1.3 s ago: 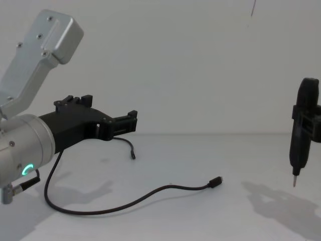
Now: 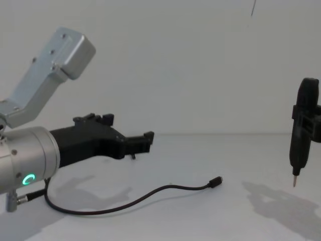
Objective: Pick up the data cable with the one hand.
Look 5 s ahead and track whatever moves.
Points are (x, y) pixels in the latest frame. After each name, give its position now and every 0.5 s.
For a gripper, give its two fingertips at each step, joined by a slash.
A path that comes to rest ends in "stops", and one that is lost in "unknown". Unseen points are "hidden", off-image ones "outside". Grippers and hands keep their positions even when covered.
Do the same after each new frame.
black data cable: (112, 177) (112, 177) (112, 177) (112, 177) (111, 176) (111, 170) (106, 159) (97, 154) (92, 154) (88, 153) (87, 153)
black voltage tester pen: (303, 128) (303, 128) (303, 128) (303, 128) (303, 128) (303, 128) (303, 128) (303, 128) (284, 107) (266, 87) (243, 72)
left gripper: (150, 137)/(110, 119) (167, 173)/(133, 149) (175, 197)/(148, 169) (170, 200)/(151, 178) (161, 194)/(151, 182) (153, 182)/(151, 178) (138, 163)/(137, 160) (117, 155)/(115, 152) (110, 154)/(109, 150) (104, 152)/(102, 149) (102, 152)/(100, 149)
right gripper: (295, 113)/(303, 110) (295, 113)/(303, 110) (295, 113)/(303, 110) (295, 113)/(303, 110) (295, 113)/(303, 110) (295, 113)/(303, 110) (295, 113)/(303, 110) (295, 113)/(303, 110) (278, 92)/(285, 91) (260, 71)/(266, 71) (238, 54)/(244, 55)

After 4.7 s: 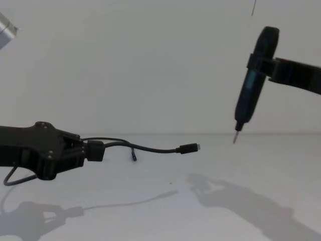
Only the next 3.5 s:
black voltage tester pen: (255, 79) (237, 70) (231, 74) (228, 83) (226, 87) (224, 86) stops
right gripper: (250, 61)/(256, 62) (232, 52)/(238, 53) (226, 55)/(232, 56) (223, 66)/(229, 67) (221, 70)/(227, 71) (220, 68)/(226, 69) stops

